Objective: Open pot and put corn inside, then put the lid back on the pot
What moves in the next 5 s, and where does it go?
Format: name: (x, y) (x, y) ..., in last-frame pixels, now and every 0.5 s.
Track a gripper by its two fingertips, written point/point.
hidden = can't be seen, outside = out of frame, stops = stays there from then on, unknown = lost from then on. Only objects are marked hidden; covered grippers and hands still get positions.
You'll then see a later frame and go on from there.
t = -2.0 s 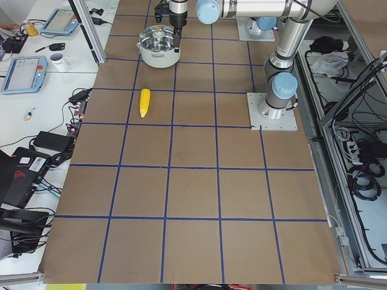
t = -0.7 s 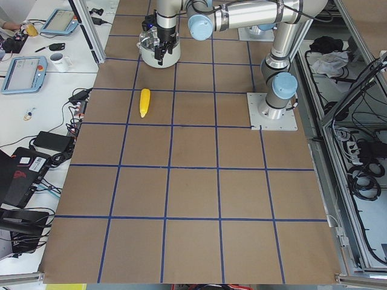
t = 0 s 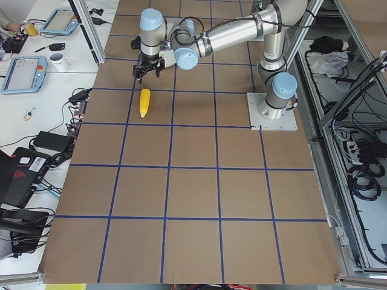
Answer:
yellow corn cob: (145, 103) (145, 103) (145, 103) (145, 103) (145, 103) (144, 102) (143, 100) (141, 92) (140, 79) (140, 70) (142, 65)
robot's left gripper: (142, 83)/(157, 77) (139, 91)/(154, 85) (136, 96)/(152, 92) (136, 101)/(151, 98) (137, 104)/(152, 101) (139, 105)/(152, 102) (141, 103)/(148, 102) (135, 94)/(143, 93) (135, 80)/(142, 80) (137, 66)/(144, 66) (140, 56)/(146, 55)
robot's right gripper: outside outside outside outside (158, 9)/(160, 2) (151, 28)/(154, 20) (152, 37)/(155, 28) (153, 38)/(155, 30) (153, 36)/(155, 32) (152, 30)/(153, 27) (152, 32)/(153, 28)

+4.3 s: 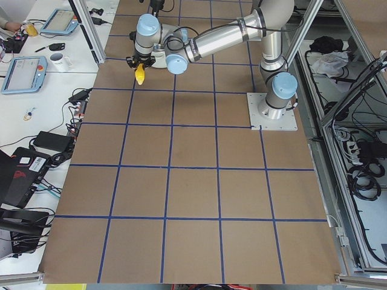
yellow corn cob: (140, 72) (141, 67) (143, 62) (144, 57) (143, 59) (143, 60) (143, 58) (143, 56) (148, 48) (153, 38) (158, 31)
robot's left gripper: (136, 72)/(143, 72) (139, 57)/(146, 57) (140, 56)/(147, 56) (141, 58)/(147, 58) (140, 61)/(146, 62) (139, 60)/(146, 61) (138, 59)/(145, 60) (138, 57)/(145, 57) (141, 51)/(147, 51) (147, 36)/(153, 36) (155, 31)/(161, 32)
robot's right gripper: (152, 31)/(153, 27) (152, 31)/(153, 28) (153, 34)/(154, 29) (156, 37)/(157, 32) (157, 38)/(159, 33) (156, 37)/(158, 32) (157, 35)/(158, 30) (160, 23)/(161, 18) (171, 1)/outside outside outside

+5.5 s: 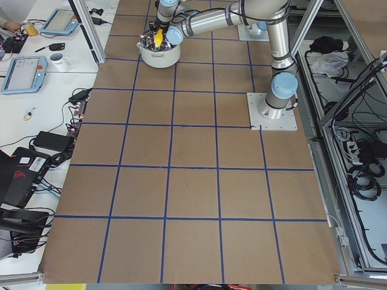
yellow corn cob: (158, 36) (159, 38) (159, 42) stops
robot's left gripper: (156, 37)/(161, 37) (156, 38)/(162, 39) (151, 33)/(165, 33) (155, 29)/(169, 26) (151, 47)/(163, 38) (157, 58)/(162, 45) (170, 59)/(171, 47) (172, 65)/(173, 54) (173, 64)/(172, 53) (173, 60)/(172, 48) (173, 59)/(172, 47)
robot's right gripper: outside outside outside outside outside (161, 10)/(162, 6) (156, 26)/(157, 21) (158, 32)/(159, 28) (158, 35)/(159, 30) stops

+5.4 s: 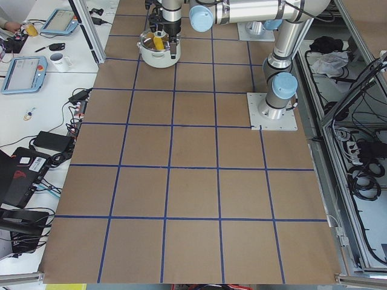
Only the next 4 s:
robot's right gripper: (159, 38)/(159, 33) (158, 37)/(158, 33) (157, 37)/(158, 32) (158, 37)/(158, 33) (158, 38)/(159, 32) (159, 25)/(160, 17) outside outside outside

